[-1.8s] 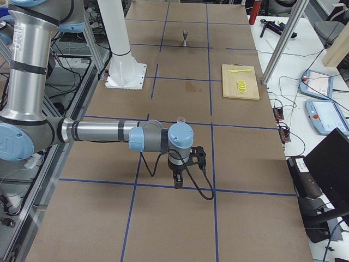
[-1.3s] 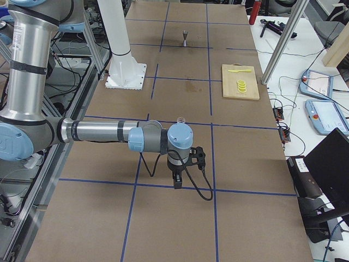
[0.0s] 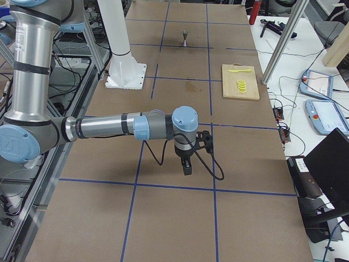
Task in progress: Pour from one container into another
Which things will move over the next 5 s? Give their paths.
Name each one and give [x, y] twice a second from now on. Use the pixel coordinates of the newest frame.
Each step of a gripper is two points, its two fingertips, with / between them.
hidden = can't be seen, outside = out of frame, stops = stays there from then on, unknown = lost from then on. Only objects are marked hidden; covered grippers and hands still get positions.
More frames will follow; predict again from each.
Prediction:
robot's left gripper: outside [205, 1]/[201, 5] [201, 13]/[197, 15] [197, 23]/[194, 25] [193, 24]/[190, 28] [188, 28]/[186, 33] [186, 31]/[184, 36] [185, 34]/[183, 39] [185, 37]/[183, 42] [185, 39]/[184, 42] [185, 40]/[184, 43]
robot's right gripper: [183, 154]/[186, 172] [183, 149]/[188, 167] [187, 145]/[191, 162] stops

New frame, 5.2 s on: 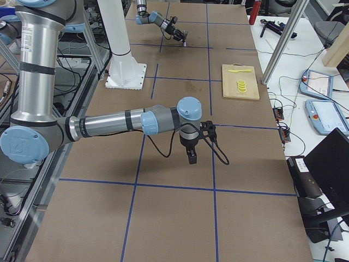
steel jigger: [185, 39] [185, 39] [185, 39] [185, 38] [186, 37] [185, 37] [184, 38] [186, 41] [191, 47] [195, 55] [196, 58]
robot's left gripper: [185, 41]/[184, 43] [185, 41]/[184, 43] [185, 41]/[184, 43] [185, 40]/[185, 41] [186, 39]/[185, 40] [186, 37]/[185, 38] [183, 39]/[182, 40] [185, 42]/[183, 43] [192, 53]/[190, 53] [197, 61]/[194, 61] [197, 63]/[194, 63]
robot's right gripper: [187, 145]/[192, 162] [187, 145]/[192, 162] [187, 144]/[192, 161] [187, 144]/[192, 161] [187, 144]/[192, 161] [187, 144]/[192, 161] [188, 145]/[192, 161] [188, 144]/[193, 161] [191, 140]/[195, 157] [195, 122]/[199, 137] [188, 103]/[188, 115]

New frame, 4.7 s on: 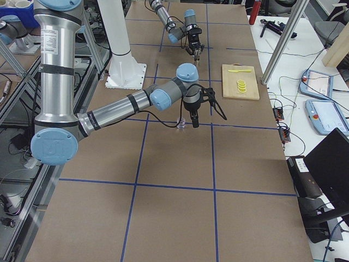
small clear glass cup: [181, 123] [181, 123] [181, 123] [181, 123] [181, 123] [181, 123] [181, 123] [181, 123] [182, 122] [183, 120] [186, 116]
robot's right gripper: [194, 113]/[196, 128] [185, 102]/[185, 113] [177, 106]/[177, 116] [178, 109]/[177, 120] [179, 114]/[179, 124] [179, 116]/[179, 127] [180, 118]/[180, 128] [183, 118]/[182, 129] [184, 120]/[184, 128] [186, 121]/[186, 126] [189, 115]/[189, 120]

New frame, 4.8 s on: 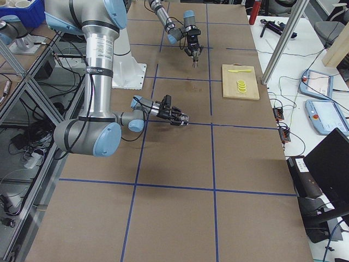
steel jigger: [195, 59] [195, 59] [194, 60] [192, 61] [190, 63] stops
small clear glass cup: [184, 120] [190, 111] [195, 102] [197, 85] [199, 68] [198, 61] [197, 58] [195, 55] stops
robot's right gripper: [188, 118]/[188, 123] [191, 111]/[193, 116] [197, 99]/[200, 103] [200, 83]/[203, 86] [201, 66]/[204, 68] [199, 59]/[202, 61] [194, 59]/[197, 60] [193, 58]/[196, 58] [194, 57]/[197, 57] [194, 57]/[197, 56] [195, 56]/[198, 53]

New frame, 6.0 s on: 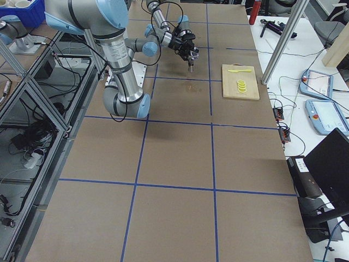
steel jigger: [191, 64] [191, 64] [191, 64] [191, 64] [191, 64] [191, 64] [191, 64] [191, 63] [193, 58] [194, 53] [195, 47]
small clear glass cup: [195, 53] [195, 53] [195, 53] [195, 53] [195, 52] [195, 50] [195, 49] [200, 48] [201, 51] [202, 54] [204, 57]
robot's left gripper: [191, 67]/[189, 68] [191, 67]/[189, 68] [191, 67]/[189, 68] [191, 67]/[189, 68] [191, 67]/[189, 68] [191, 67]/[189, 68] [192, 67]/[189, 68] [192, 67]/[189, 67] [193, 66]/[190, 67] [195, 62]/[193, 63] [198, 55]/[195, 55]
robot's right gripper: [196, 56]/[199, 52] [196, 57]/[199, 53] [196, 57]/[199, 53] [196, 57]/[199, 52] [196, 57]/[199, 52] [196, 55]/[199, 51] [196, 50]/[200, 47] [200, 49]/[204, 47] [204, 54]/[208, 53] [205, 57]/[209, 57] [205, 58]/[209, 58]

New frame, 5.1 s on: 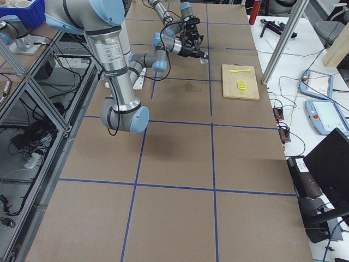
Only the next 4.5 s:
steel jigger: [196, 46] [194, 38] [193, 30] [195, 22] [196, 17] [192, 20] [189, 24] [187, 27] [185, 30] [184, 32]
robot's left gripper: [198, 53]/[195, 54] [195, 45]/[193, 45] [194, 34]/[192, 34] [197, 22]/[196, 23] [197, 19]/[195, 20] [193, 22]/[192, 23] [190, 26]/[188, 27] [188, 27]/[187, 28] [185, 31]/[184, 32] [183, 35]/[183, 36]

